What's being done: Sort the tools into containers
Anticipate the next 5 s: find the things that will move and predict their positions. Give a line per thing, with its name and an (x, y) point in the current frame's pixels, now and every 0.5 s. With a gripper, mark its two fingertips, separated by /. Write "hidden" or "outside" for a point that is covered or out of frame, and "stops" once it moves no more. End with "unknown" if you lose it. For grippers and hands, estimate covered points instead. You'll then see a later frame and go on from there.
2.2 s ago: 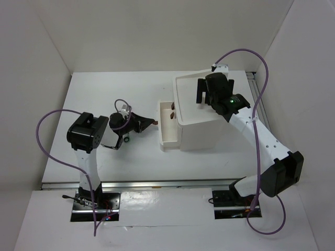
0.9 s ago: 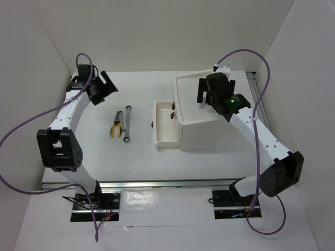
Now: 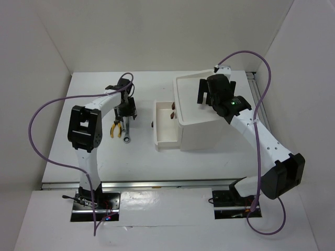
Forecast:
large silver wrench: (128, 124) (128, 124) (130, 123) (131, 122) (135, 113) (148, 104) (159, 105) (165, 114) (166, 118) (167, 125) (167, 125)
robot's left gripper: (123, 121)/(133, 119) (127, 123)/(133, 122) (130, 123)/(132, 123) (130, 123)/(132, 123) (132, 111)/(135, 111) (147, 103)/(150, 103) (162, 100)/(164, 100) (165, 114)/(167, 113) (165, 118)/(167, 118) (153, 106)/(166, 105) (118, 112)/(131, 107)

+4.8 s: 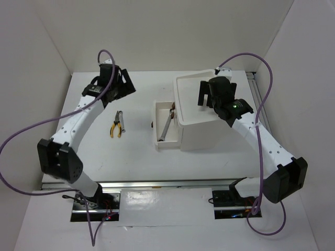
white drawer with brown handle: (169, 125) (169, 125) (169, 125) (169, 125) (169, 125) (169, 125) (169, 125) (169, 125) (179, 125) (188, 125) (189, 125)
large silver wrench: (167, 125) (167, 125) (167, 125) (167, 125) (167, 125) (167, 125) (167, 125) (168, 125) (176, 125) hidden hidden
small silver wrench: (122, 121) (122, 121) (122, 121) (123, 121) (132, 120) (151, 112) (166, 123) (173, 129) hidden hidden hidden
robot's left gripper: (120, 95)/(135, 89) (118, 119)/(129, 114) (121, 121)/(131, 117) (120, 123)/(128, 119) (125, 121)/(125, 121) (150, 104)/(151, 104) (159, 114)/(170, 113) (139, 118)/(139, 118) (158, 128)/(158, 128) (173, 131)/(173, 131) (159, 122)/(159, 122)

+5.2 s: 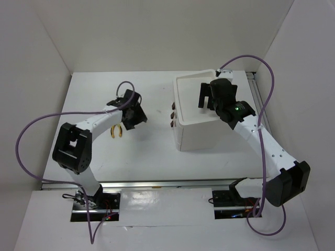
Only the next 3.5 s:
yellow-handled pliers: (116, 125) (116, 125) (115, 126) (137, 89) (165, 83) (186, 93) (197, 97) (197, 98)
robot's left gripper: (134, 127)/(144, 121) (112, 128)/(122, 122) (119, 129)/(119, 129) (141, 95)/(141, 95) (188, 97)/(188, 97) (196, 98)/(196, 98) (188, 97)/(200, 98) (100, 105)/(119, 102)
robot's right gripper: (203, 100)/(223, 101) (204, 103)/(224, 104) (210, 91)/(232, 92) (218, 88)/(241, 90) (218, 92)/(241, 94) (221, 92)/(244, 94) (223, 92)/(247, 94) (237, 97)/(262, 101)

